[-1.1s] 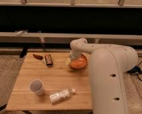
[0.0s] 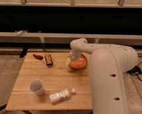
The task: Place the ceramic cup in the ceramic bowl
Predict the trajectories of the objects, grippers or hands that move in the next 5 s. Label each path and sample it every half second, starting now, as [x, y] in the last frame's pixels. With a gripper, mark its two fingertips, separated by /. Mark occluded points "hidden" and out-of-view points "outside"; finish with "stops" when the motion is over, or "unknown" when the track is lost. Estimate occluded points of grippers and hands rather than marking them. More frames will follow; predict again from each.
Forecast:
robot's right gripper: [66, 65]/[77, 60] [66, 65]/[77, 60] [66, 65]/[77, 60] [66, 65]/[77, 60] [66, 65]/[77, 60] [62, 66]/[72, 60] [51, 75]/[62, 65] [42, 82]/[52, 68] [39, 86]/[47, 71] [37, 88]/[46, 74] [38, 87]/[44, 76]

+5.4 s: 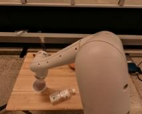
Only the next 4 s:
white cup: [40, 86] [45, 76] [52, 64] [61, 56] [69, 55] [71, 55] [73, 56] [75, 58] [77, 60]
robot's right gripper: [41, 83]/[43, 79] [46, 72]/[47, 71] [55, 60]/[56, 59] [65, 53]/[66, 53] [73, 52]/[74, 52] [73, 53]/[77, 53] [72, 55]/[83, 53] [74, 58]/[86, 56] [74, 58]/[86, 56]

